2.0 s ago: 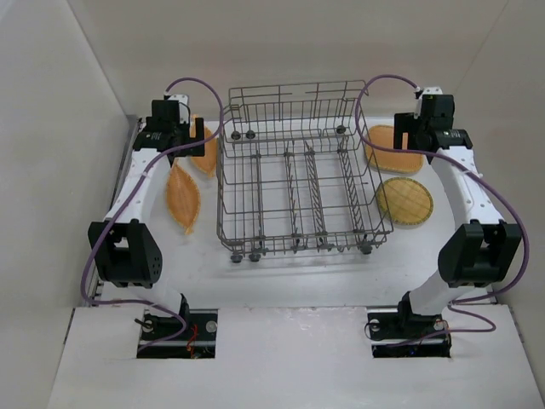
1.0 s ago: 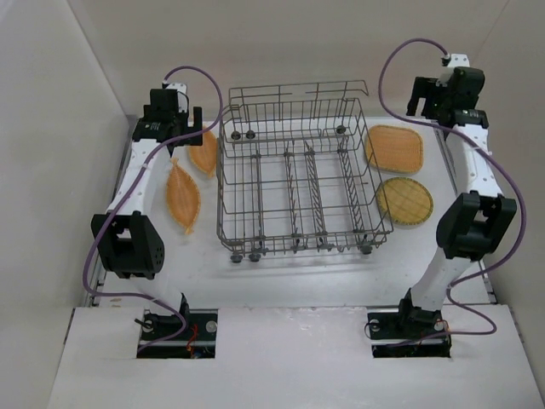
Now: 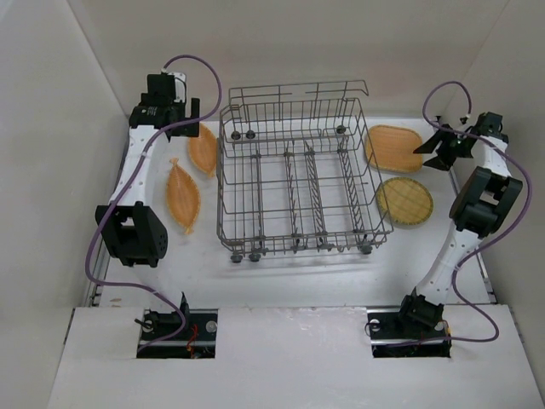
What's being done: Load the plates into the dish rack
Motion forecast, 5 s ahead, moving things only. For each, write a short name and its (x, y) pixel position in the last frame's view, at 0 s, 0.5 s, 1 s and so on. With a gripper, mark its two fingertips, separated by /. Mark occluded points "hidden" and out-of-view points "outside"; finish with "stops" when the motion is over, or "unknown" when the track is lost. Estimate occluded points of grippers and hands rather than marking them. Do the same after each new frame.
rectangular orange woven plate: (393, 148) (393, 148) (393, 148) (393, 148) (390, 149) (399, 144) (408, 135) (404, 125) (401, 116) (402, 96) (385, 97)
robot's left gripper: (158, 128)/(191, 131) (161, 130)/(193, 133) (161, 124)/(194, 129) (167, 122)/(199, 129) (166, 119)/(198, 127) (171, 131)/(202, 138) (176, 137)/(206, 143) (178, 136)/(208, 141) (179, 138)/(209, 143) (180, 145)/(210, 149) (179, 145)/(209, 148)
robot's right gripper: (415, 152)/(424, 164) (414, 158)/(423, 169) (418, 154)/(427, 163) (416, 154)/(420, 158) (414, 157)/(416, 159) (420, 142)/(422, 143) (434, 131)/(436, 132) (426, 132)/(430, 133) (419, 116)/(423, 116) (416, 76)/(419, 74) (386, 73)/(389, 70)

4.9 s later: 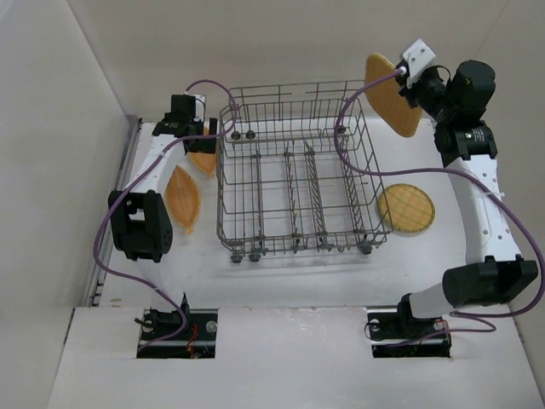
rectangular orange woven plate: (393, 95) (355, 103) (337, 128) (328, 129) (325, 126) (326, 130) (328, 135) (330, 137) stops
robot's left gripper: (179, 146)/(209, 149) (177, 147)/(208, 149) (175, 146)/(206, 148) (173, 147)/(204, 148) (173, 147)/(204, 148) (171, 148)/(202, 149) (175, 148)/(206, 150) (176, 149)/(207, 152) (174, 146)/(205, 148) (170, 147)/(201, 148) (167, 147)/(198, 148)
robot's right gripper: (395, 72)/(398, 69) (356, 85)/(358, 81) (338, 119)/(338, 115) (332, 119)/(333, 115) (332, 119)/(332, 116) (332, 122)/(333, 118) (338, 124)/(339, 120) (339, 125)/(340, 121) (343, 117)/(343, 114) stops

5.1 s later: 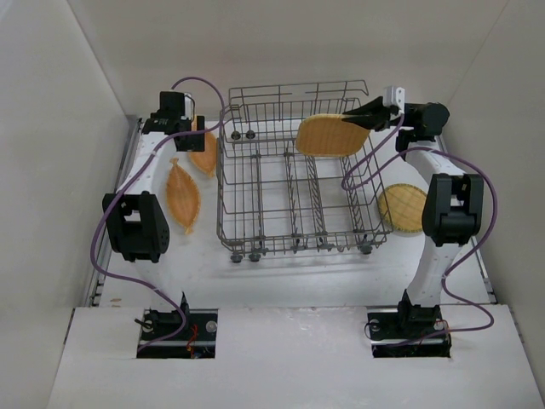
rectangular orange woven plate: (333, 135) (331, 141) (338, 156) stops
robot's left gripper: (166, 147)/(197, 148) (163, 147)/(194, 147) (163, 145)/(194, 146) (166, 143)/(197, 144) (175, 139)/(206, 140) (181, 141)/(211, 141) (181, 141)/(211, 141) (181, 140)/(211, 141) (178, 135)/(208, 135) (173, 134)/(203, 131) (173, 130)/(203, 127)
robot's right gripper: (341, 119)/(341, 115) (340, 124)/(340, 121) (345, 139)/(348, 107) (347, 133)/(350, 99) (358, 119)/(369, 76) (367, 85)/(395, 54) (390, 107)/(422, 94) (418, 167)/(446, 171) (423, 195)/(441, 205) (424, 207)/(439, 216) (430, 200)/(445, 207)

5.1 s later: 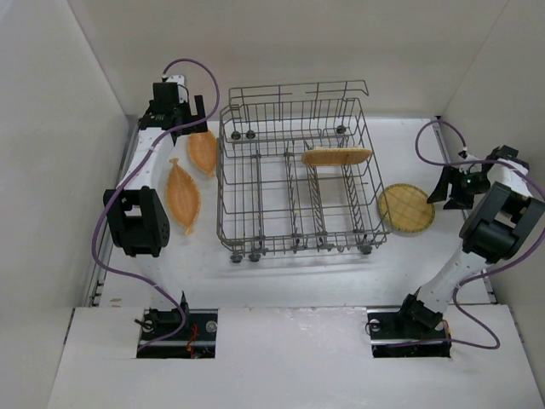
round yellow woven plate: (406, 208) (406, 208) (399, 209) (392, 181) (385, 148) (370, 127) (351, 155) (346, 176) (339, 188) stops
robot's left gripper: (173, 128)/(203, 125) (180, 118)/(210, 116) (181, 115)/(210, 113) (183, 116)/(213, 114) (196, 123)/(224, 123) (197, 134)/(225, 134) (188, 128)/(218, 127) (183, 106)/(216, 105) (128, 125)/(162, 117) (114, 142)/(146, 130) (120, 145)/(151, 134)
robot's right gripper: (427, 201)/(443, 208) (423, 206)/(436, 210) (423, 207)/(423, 207) (442, 187)/(443, 187) (436, 145)/(438, 145) (392, 123)/(393, 122) (372, 145)/(373, 143) (371, 168)/(371, 166) (356, 175)/(356, 174) stops

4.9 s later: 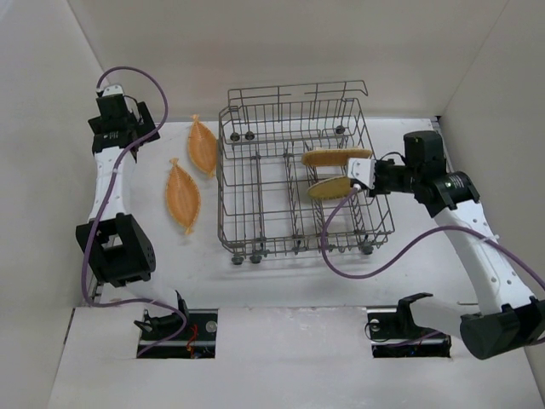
round yellow woven plate: (337, 187) (340, 195) (341, 203) stops
fish-shaped orange woven plate: (182, 196) (182, 196) (182, 196) (182, 196) (182, 196) (182, 196) (182, 196) (186, 192) (170, 187) (150, 157) (191, 106)
robot's left gripper: (118, 144)/(149, 133) (122, 143)/(153, 132) (123, 144)/(153, 133) (138, 169)/(166, 158) (151, 205)/(173, 189) (162, 213)/(176, 201) (164, 206)/(177, 196) (172, 197)/(174, 195) (154, 192)/(156, 190) (132, 157)/(134, 156) (173, 110)/(176, 111)
robot's right gripper: (354, 176)/(354, 174) (353, 190)/(353, 189) (349, 206)/(352, 174) (350, 169)/(365, 136) (369, 148)/(393, 121) (366, 145)/(393, 118) (365, 141)/(391, 114) (364, 142)/(388, 114) (360, 141)/(384, 114) (360, 137)/(384, 109) (360, 144)/(384, 118)

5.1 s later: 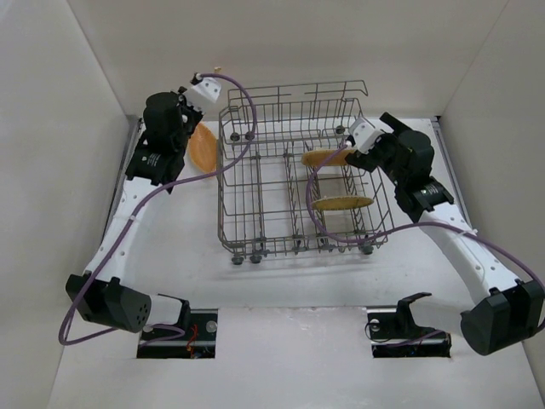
fish-shaped orange woven plate: (198, 98) (231, 79) (275, 95) (273, 111) (277, 139) (279, 143) (278, 144) (278, 145) (277, 146) (277, 150) (275, 153)
robot's left gripper: (178, 103)/(181, 105) (211, 78)/(213, 80) (256, 89)/(257, 92) (261, 104)/(263, 106) (269, 127)/(270, 129) (272, 134)/(273, 136) (271, 133)/(272, 136) (269, 122)/(269, 125) (272, 133)/(272, 135) (277, 141)/(277, 143) (277, 142)/(280, 157)
robot's right gripper: (361, 145)/(384, 119) (369, 146)/(394, 121) (386, 141)/(416, 119) (403, 138)/(436, 118) (411, 133)/(446, 115) (413, 133)/(448, 115) (413, 133)/(448, 116) (408, 135)/(441, 117) (411, 135)/(444, 117) (413, 135)/(447, 118) (415, 131)/(450, 113)

